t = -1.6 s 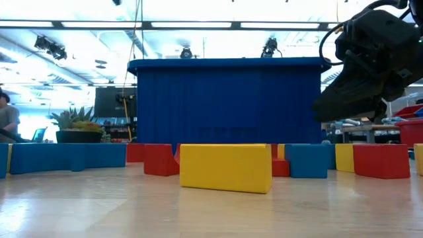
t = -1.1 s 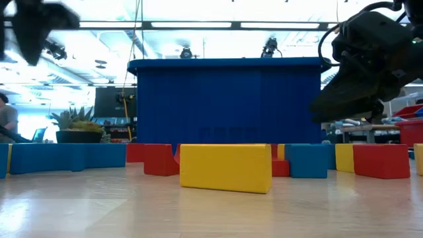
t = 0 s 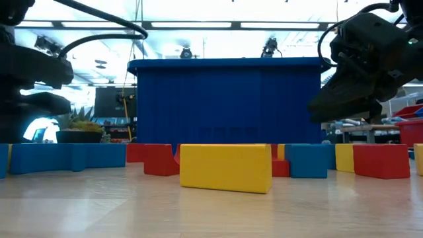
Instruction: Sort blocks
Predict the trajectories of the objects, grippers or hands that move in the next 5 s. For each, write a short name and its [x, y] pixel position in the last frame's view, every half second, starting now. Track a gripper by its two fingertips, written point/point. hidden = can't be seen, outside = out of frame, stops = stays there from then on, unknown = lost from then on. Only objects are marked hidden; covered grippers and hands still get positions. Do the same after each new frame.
small yellow block: [11, 158] [87, 90] [164, 22] [182, 46] hidden hidden hidden hidden hidden hidden hidden
blue arch block: [48, 159] [54, 159] [61, 159] stops
left gripper: [0, 162]/[17, 159] [84, 96]/[92, 91] [168, 30]/[168, 24] [186, 52]/[185, 47] [178, 72]/[184, 70] [163, 48]/[170, 43] [139, 26]/[144, 21] [78, 38]/[82, 35] [18, 56]/[24, 56] outside outside

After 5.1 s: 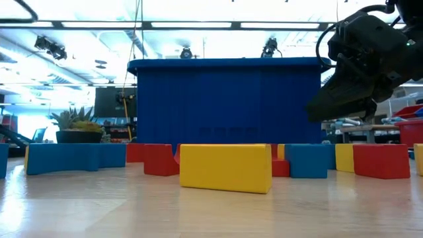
left gripper: outside outside outside [91, 14]/[102, 0] [122, 37]/[135, 28] [152, 60]/[168, 56] [168, 67]/[184, 65] [163, 50]/[175, 45] [148, 43]/[160, 37] [96, 78]/[118, 80] [43, 114]/[77, 123]
right gripper: [309, 120]/[305, 108] [309, 120]/[305, 108] [309, 120]/[305, 107] [301, 117]/[296, 104] [302, 119]/[298, 106] [304, 121]/[300, 108] [305, 122]/[301, 110] [306, 124]/[301, 112] stops

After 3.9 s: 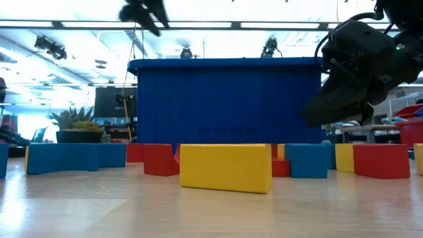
yellow block: [40, 158] [40, 158] [40, 158] [38, 158] [33, 158] [29, 157] [45, 139] [92, 92] hidden hidden hidden
left gripper: [159, 36]/[168, 28] [106, 71]/[127, 71] [54, 107]/[86, 114] [21, 132]/[58, 143] [18, 144]/[53, 149] [15, 156]/[47, 155] [34, 145]/[60, 141] [84, 102]/[101, 96] [121, 85]/[133, 80] [154, 75]/[162, 71] [179, 71]/[185, 69]

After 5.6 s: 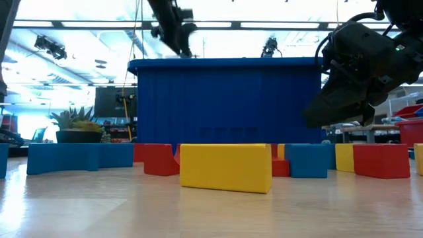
yellow cylinder block: hidden hidden hidden hidden hidden hidden hidden [130, 123] [174, 56] [196, 23] hidden
left gripper: [180, 55]/[191, 56] [156, 17]/[163, 10] [141, 28]/[147, 25] [124, 67]/[135, 65] [106, 125]/[126, 121] [92, 153]/[116, 150] [95, 159]/[111, 157] [121, 137]/[125, 132] [179, 58]/[175, 55] [202, 25]/[196, 22] [188, 59]/[192, 56]

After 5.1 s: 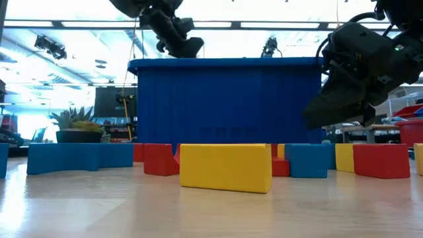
yellow block: [422, 159] [422, 159] [422, 159] [422, 159] [422, 159] [422, 159] [422, 159] [422, 159] [408, 115] hidden hidden
left gripper: [186, 66]/[191, 63] [186, 42]/[196, 40] [164, 12]/[172, 12] [164, 19]/[169, 8] [169, 44]/[173, 25] [171, 66]/[175, 48] [176, 75]/[179, 57] [179, 78]/[181, 61] [180, 78]/[182, 62] [180, 77]/[184, 60] [182, 75]/[186, 58]
right gripper: [308, 127]/[303, 114] [307, 124]/[302, 112] [315, 84]/[298, 65] [376, 68]/[341, 50] [419, 101]/[400, 93] [422, 142]/[416, 136] [422, 155]/[421, 149] [422, 163]/[422, 159] [412, 118]/[405, 112] [366, 83]/[355, 76] [303, 77]/[294, 71]

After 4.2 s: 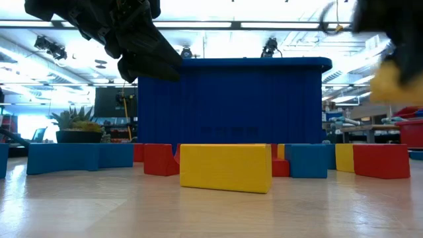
yellow arch block: [358, 158] [358, 158] [358, 158] [358, 158] [358, 158] [358, 158] [358, 158] [358, 158] [358, 158] [356, 132] [315, 55]
left gripper: [180, 79]/[182, 62] [181, 76]/[184, 59] [182, 74]/[186, 56] [183, 71]/[188, 54] stops
right gripper: [404, 87]/[393, 79] [341, 81]/[331, 74] [278, 75]/[269, 69] [215, 69]/[207, 65] [219, 60]/[203, 57] outside outside [401, 115]/[365, 123] [410, 165]/[367, 158] [388, 140]/[361, 131] [329, 64]/[313, 53]

